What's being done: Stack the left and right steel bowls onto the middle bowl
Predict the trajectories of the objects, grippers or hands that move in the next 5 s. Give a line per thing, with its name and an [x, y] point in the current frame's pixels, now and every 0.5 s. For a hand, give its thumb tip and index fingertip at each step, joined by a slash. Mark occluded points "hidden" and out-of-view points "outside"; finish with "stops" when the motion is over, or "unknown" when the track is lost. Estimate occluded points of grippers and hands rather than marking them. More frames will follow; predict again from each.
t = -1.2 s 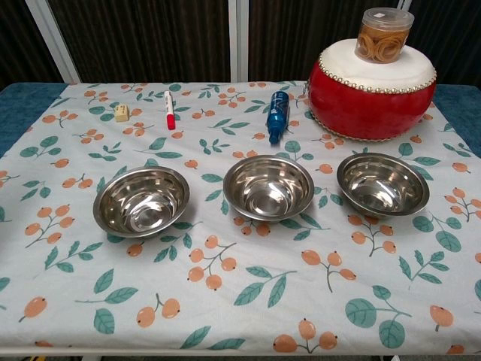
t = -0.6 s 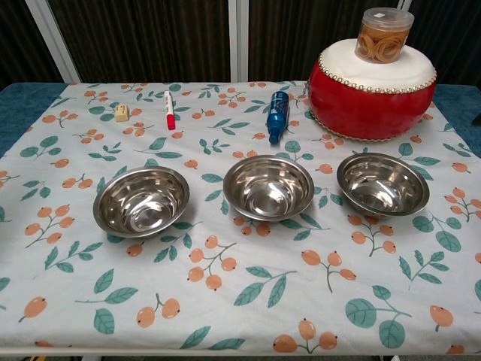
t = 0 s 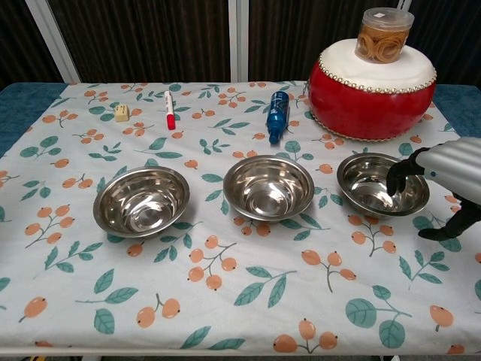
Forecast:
steel bowl: [383, 185] [378, 182] [368, 172] [318, 147] [271, 176] [265, 190] stops
steel bowl: [141, 202] [141, 202] [141, 202] [141, 202] [141, 202] [141, 202] [141, 202] [140, 202] [140, 202] [147, 200] [158, 191]
left robot hand: outside outside outside outside outside outside outside [84, 267]/[132, 214] [110, 256]/[139, 225] [132, 242]/[139, 229] [141, 235]/[141, 226]
right robot hand: [420, 233]/[391, 194] [384, 214]/[382, 206] [376, 202]/[374, 195] [326, 180]/[322, 172] [301, 206]/[266, 168] [327, 177]/[271, 109] [380, 100]/[358, 49] [426, 52]/[442, 24] [444, 57]/[465, 27] [455, 59]/[476, 29] [463, 56]/[479, 30]

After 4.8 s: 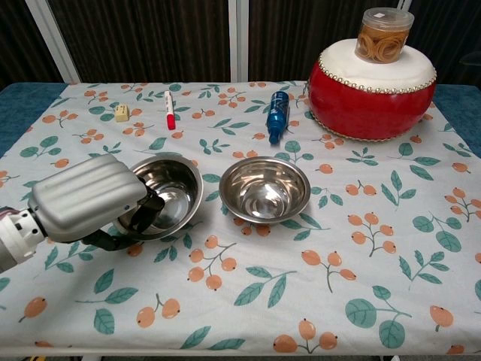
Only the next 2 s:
steel bowl: [156, 198] [162, 182] [267, 162] [271, 184] [267, 188]
left robot hand: [138, 238]/[138, 229] [146, 230]/[146, 220] [242, 211]/[245, 199] [231, 205]/[248, 176] [192, 192]/[223, 153]
right robot hand: [461, 61]/[479, 32] [467, 50]/[479, 27] outside outside outside

